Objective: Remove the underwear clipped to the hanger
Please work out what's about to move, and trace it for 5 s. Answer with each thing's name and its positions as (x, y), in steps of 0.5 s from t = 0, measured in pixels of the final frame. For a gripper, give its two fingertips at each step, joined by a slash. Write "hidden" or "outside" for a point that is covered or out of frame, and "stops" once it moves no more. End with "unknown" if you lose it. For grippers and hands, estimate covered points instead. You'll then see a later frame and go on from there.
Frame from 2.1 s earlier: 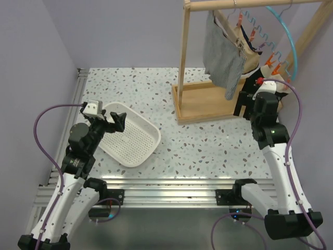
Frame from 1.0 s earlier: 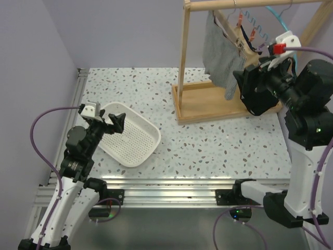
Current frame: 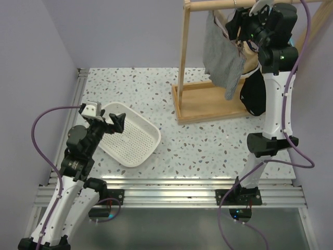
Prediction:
grey striped underwear: (223, 57) (223, 57) (226, 57) (218, 53) (222, 52) (221, 53) (224, 59) (224, 98) (223, 133) (210, 141) (205, 143)
wooden clip hanger: (229, 31) (229, 31) (230, 30) (230, 28) (232, 27) (233, 29) (234, 36) (226, 76) (216, 114) (203, 129) (199, 130)
robot's left gripper: (105, 110)/(125, 113) (105, 110)/(124, 113) (104, 110)/(124, 113) (104, 110)/(123, 113) (104, 110)/(123, 113) (103, 110)/(123, 113) (103, 110)/(123, 113) (113, 108)/(131, 116) (140, 108)/(150, 124) (162, 117)/(165, 138) (170, 127)/(170, 146)
robot's right gripper: (227, 24)/(241, 21) (225, 23)/(236, 21) (226, 24)/(232, 22) (227, 24)/(229, 23) (228, 20)/(231, 19) (229, 22)/(232, 21) (231, 30)/(233, 30) (228, 77)/(230, 76) (215, 116)/(216, 114) (205, 131)/(205, 129) (201, 130)/(201, 128)

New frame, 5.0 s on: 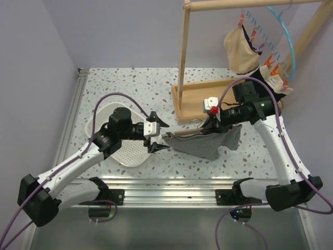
grey striped underwear: (205, 143) (206, 143) (214, 145) (214, 145) (213, 145) (211, 148) (207, 149) (203, 149) (202, 149) (201, 148) (199, 144)
wooden clip hanger: (199, 130) (200, 129) (200, 127) (199, 127) (199, 127) (196, 127) (185, 129) (179, 131) (179, 132) (180, 132) (178, 125)
robot's left gripper: (169, 127)/(170, 147) (172, 134)/(172, 136) (170, 118)/(175, 140) (186, 121)/(188, 140) (185, 124)/(187, 136) (185, 133)/(185, 133) (172, 134)/(172, 135) (171, 136)/(171, 137) (172, 137)/(173, 138) (173, 136)/(174, 137) (172, 129)/(172, 130)
robot's right gripper: (201, 131)/(201, 128) (201, 129)/(201, 127) (200, 128)/(200, 126) (198, 130)/(198, 127) (198, 130)/(197, 128) (199, 139)/(196, 119) (215, 135)/(212, 113) (212, 132)/(207, 113) (209, 130)/(205, 117) (208, 125)/(207, 124) (208, 127)/(209, 105)

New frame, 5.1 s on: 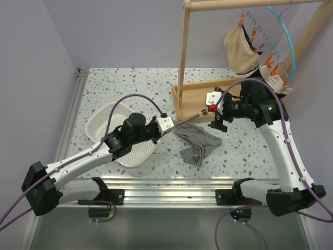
wooden clip hanger: (177, 123) (176, 123) (178, 126) (181, 124) (184, 118) (185, 116) (185, 108) (185, 95) (186, 92) (188, 91) (189, 90)
robot's left gripper: (171, 129)/(171, 130) (171, 129)/(171, 130) (173, 132)/(173, 133) (176, 129)/(176, 130) (180, 122)/(180, 123) (180, 124)/(180, 125) (180, 118)/(180, 120) (178, 103)/(179, 104) (182, 105)/(182, 106) (183, 101)/(183, 102) (185, 102)/(185, 103)
robot's right gripper: (209, 125)/(211, 103) (213, 123)/(217, 100) (213, 124)/(217, 101) (207, 126)/(205, 103) (202, 131)/(199, 108) (201, 122)/(198, 99) (198, 114)/(193, 90) (198, 107)/(198, 80) (193, 102)/(190, 80) (193, 94)/(191, 83) (193, 91)/(191, 80)

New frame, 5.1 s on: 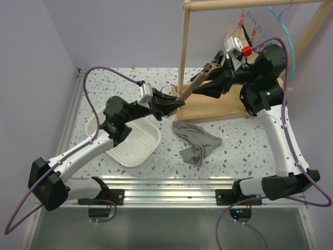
wooden clip hanger: (189, 90) (189, 93) (190, 95) (192, 94) (192, 91) (190, 90) (190, 92) (193, 91) (206, 81) (232, 64) (249, 51)
robot's left gripper: (184, 101)/(185, 102) (183, 102)/(184, 103) (182, 106)/(182, 107) (184, 102)/(184, 103) (180, 99)/(181, 100) (180, 100)/(180, 101) (178, 97)/(180, 103) (173, 90)/(179, 107) (151, 85)/(164, 104) (138, 89)/(155, 106) (139, 94)/(155, 109)
robot's right gripper: (193, 90)/(191, 79) (194, 96)/(191, 73) (201, 95)/(199, 72) (198, 96)/(195, 77) (199, 102)/(195, 78) (197, 90)/(196, 86) (196, 91)/(195, 87) (197, 91)/(197, 87) (208, 78)/(209, 74) (235, 57)/(238, 54) (245, 35)/(248, 32)

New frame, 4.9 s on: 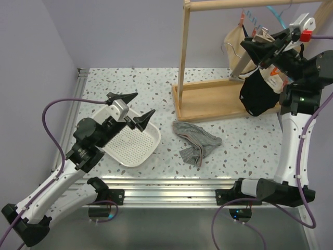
wooden clip hanger: (247, 56) (255, 37) (254, 27) (246, 23) (238, 18) (231, 20) (226, 25) (223, 27) (222, 27) (226, 26) (221, 27)
robot's left gripper: (138, 93)/(154, 109) (143, 96)/(158, 112) (143, 96)/(158, 111) (145, 96)/(160, 111) (147, 98)/(161, 113) (149, 99)/(163, 113) (152, 100)/(165, 115) (152, 101)/(165, 117) (163, 111)/(174, 123) (181, 128)/(194, 136) (190, 135)/(206, 136)
robot's right gripper: (243, 41)/(246, 38) (255, 8)/(259, 5) outside outside outside outside (219, 1)/outside (218, 22)/(244, 7) (220, 58)/(244, 42) (221, 111)/(238, 95) (220, 126)/(235, 113)

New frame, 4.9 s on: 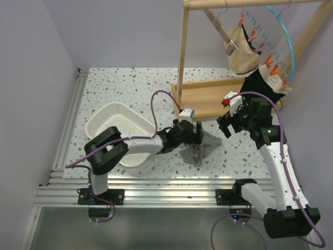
grey striped underwear: (198, 143) (198, 143) (181, 123) (137, 110) (131, 127) (126, 139) stops
robot's left gripper: (187, 133)/(203, 136) (189, 137)/(196, 137) (182, 116)/(182, 116) (134, 99)/(134, 99) (124, 111)/(124, 111) (121, 114)/(142, 116) (132, 118)/(151, 126) (136, 120)/(154, 129) stops
robot's right gripper: (220, 127)/(235, 113) (220, 125)/(235, 112) (221, 125)/(236, 112) (221, 125)/(237, 112) (221, 125)/(237, 112) (225, 126)/(241, 113) (248, 103)/(270, 91) (266, 66)/(289, 59) (288, 45)/(312, 43) (288, 41)/(312, 38) (284, 34)/(304, 33)

